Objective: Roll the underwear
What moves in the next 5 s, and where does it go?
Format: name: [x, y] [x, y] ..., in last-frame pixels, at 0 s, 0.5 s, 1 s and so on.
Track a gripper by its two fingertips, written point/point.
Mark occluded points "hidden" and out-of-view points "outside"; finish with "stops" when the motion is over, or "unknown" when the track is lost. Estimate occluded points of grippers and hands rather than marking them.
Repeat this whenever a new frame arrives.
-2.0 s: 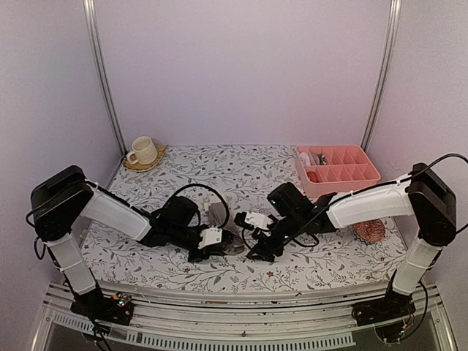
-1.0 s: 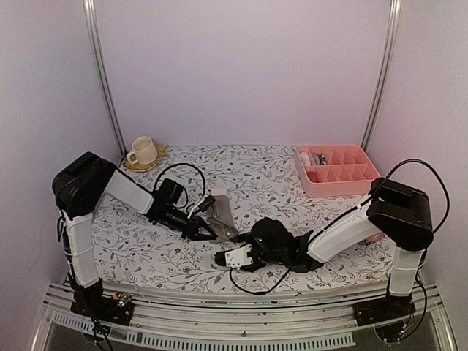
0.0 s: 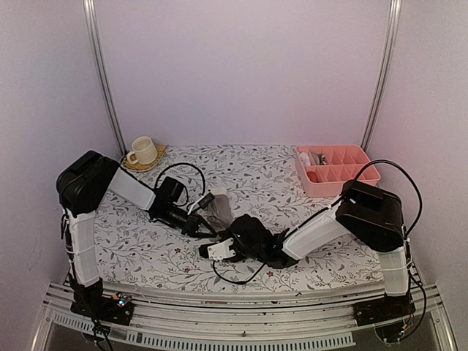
grey underwear with cream waistband: [220, 214] [218, 213] [213, 211] [212, 215] [212, 219] [214, 223] [214, 224] [214, 224] [216, 223] [216, 221] [214, 218]
robot's left gripper: [215, 235]/[215, 235] [214, 234]/[214, 234] [208, 229]/[207, 236] [191, 204]/[191, 218] [179, 193]/[182, 217] [195, 232]/[193, 251] [202, 243]/[198, 259] [204, 248]/[204, 248] [207, 244]/[207, 245] [204, 237]/[204, 238] [204, 234]/[204, 235]
robot's right gripper: [222, 239]/[221, 232] [221, 235]/[221, 234] [220, 236]/[220, 235] [212, 240]/[212, 239] [212, 241]/[212, 240] [210, 247]/[210, 247] [209, 248]/[209, 248] [209, 248]/[210, 248] [213, 249]/[216, 243] [227, 252]/[228, 236] [225, 248]/[225, 225]

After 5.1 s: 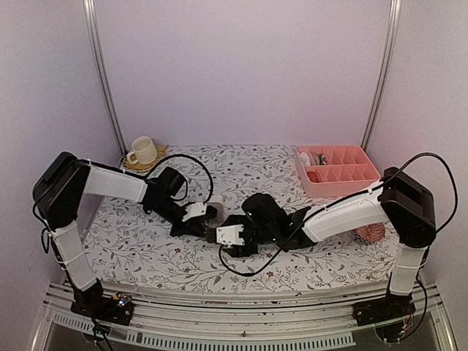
grey underwear with cream waistband: [214, 218] [212, 217] [210, 218] [209, 219] [203, 224] [198, 230] [197, 233] [198, 234] [201, 233] [204, 231] [205, 228]
robot's left gripper: [204, 234]/[204, 235] [206, 232]/[206, 232] [206, 232]/[206, 233] [205, 231]/[204, 234] [194, 213]/[192, 228] [176, 220]/[175, 237] [180, 241]/[177, 256] [188, 248]/[184, 260] [188, 249]/[188, 250] [192, 247]/[191, 248] [193, 242]/[193, 243]
robot's right gripper: [223, 249]/[222, 227] [221, 247]/[218, 230] [218, 238]/[216, 227] [216, 233]/[216, 229] [213, 235]/[213, 233] [200, 245]/[200, 243] [199, 258]/[199, 256] [197, 255]/[197, 254] [197, 253]/[198, 252] [208, 245]/[213, 236] [236, 259]/[238, 240]

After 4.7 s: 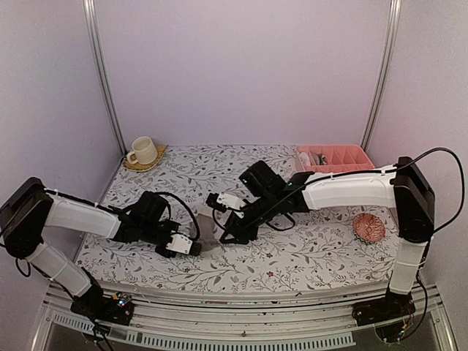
grey underwear with cream waistband: [205, 230] [205, 227] [204, 226] [202, 227] [196, 228] [195, 232] [193, 237] [196, 241] [200, 241] [204, 240] [211, 236]
robot's left gripper: [192, 245]/[191, 246] [194, 240]/[193, 241] [194, 241]/[194, 242] [194, 241]/[194, 241] [191, 224]/[186, 236] [173, 219]/[171, 235] [168, 232]/[165, 249] [183, 247]/[178, 262] [193, 244]/[189, 258] [196, 246]/[196, 248] [202, 244]/[201, 245]
robot's right gripper: [222, 241]/[226, 228] [224, 262]/[224, 242] [210, 250]/[208, 234] [204, 241]/[203, 236] [201, 242]/[201, 239] [193, 249]/[193, 247] [193, 254]/[193, 252] [198, 253]/[199, 252] [200, 253]/[201, 252] [202, 252]/[203, 251] [215, 248]/[219, 240]

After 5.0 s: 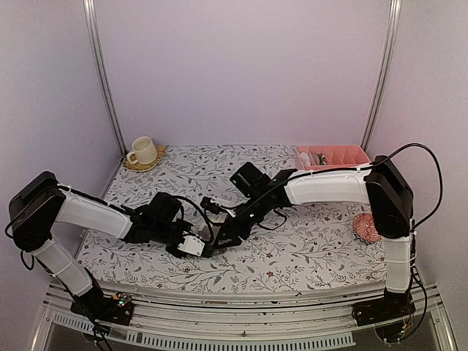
grey underwear with cream waistband: [211, 236] [218, 239] [217, 235] [217, 233] [215, 232] hidden [200, 239] [203, 241] [208, 244] stops
robot's left gripper: [202, 244]/[201, 245] [207, 245]/[206, 246] [210, 242]/[209, 243] [210, 242]/[209, 243] [209, 240]/[208, 244] [191, 214]/[190, 232] [177, 226]/[174, 247] [189, 234]/[185, 251] [197, 245]/[197, 245] [195, 233]/[191, 249] [195, 238]/[190, 254]
robot's right gripper: [215, 248]/[219, 240] [247, 268]/[251, 251] [225, 269]/[227, 251] [220, 251]/[221, 234] [220, 244]/[220, 240] [214, 248]/[214, 244] [204, 250]/[205, 247] [206, 253]/[208, 251] [211, 258]/[212, 256] stops

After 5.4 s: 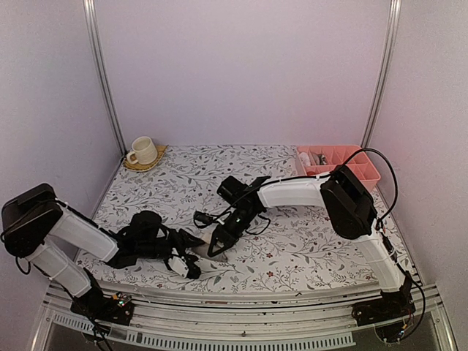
grey underwear with cream waistband: [209, 246] [214, 246] [215, 246] [217, 245] [218, 244] [219, 243] [218, 244] [246, 205] [293, 161] [312, 153] [322, 168]
robot's left gripper: [204, 243]/[197, 258] [204, 247]/[204, 248] [204, 246]/[203, 248] [206, 245]/[205, 247] [206, 246]/[205, 247] [207, 244]/[207, 246] [208, 237]/[202, 253] [185, 189]/[189, 219] [174, 187]/[187, 213] [171, 181]/[186, 206] [170, 180]/[186, 205]
robot's right gripper: [211, 256]/[213, 255] [212, 255]/[214, 254] [220, 246]/[227, 238] [219, 238]/[229, 228] [216, 247]/[224, 238] [216, 246]/[220, 242] [218, 244]/[220, 242] [247, 211]/[250, 209] [299, 151]/[304, 151] [316, 154]/[321, 154] [321, 166]/[325, 166]

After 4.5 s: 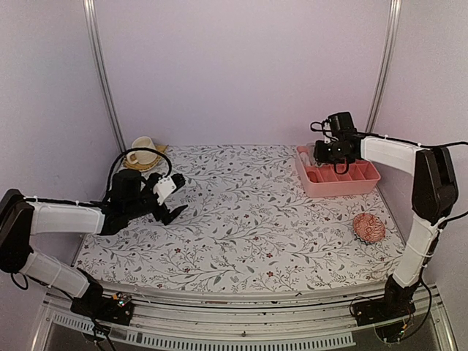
grey underwear with cream waistband: [313, 153] [323, 170] [326, 174] [326, 178] stops
robot's right gripper: [316, 155]/[320, 155] [321, 166]/[326, 167] [323, 169]/[328, 169] [324, 178]/[328, 178] [323, 180]/[328, 180] [320, 179]/[330, 179] [319, 176]/[332, 175] [320, 176]/[328, 175] [321, 171]/[329, 171] [326, 173]/[330, 173] [328, 181]/[329, 181]

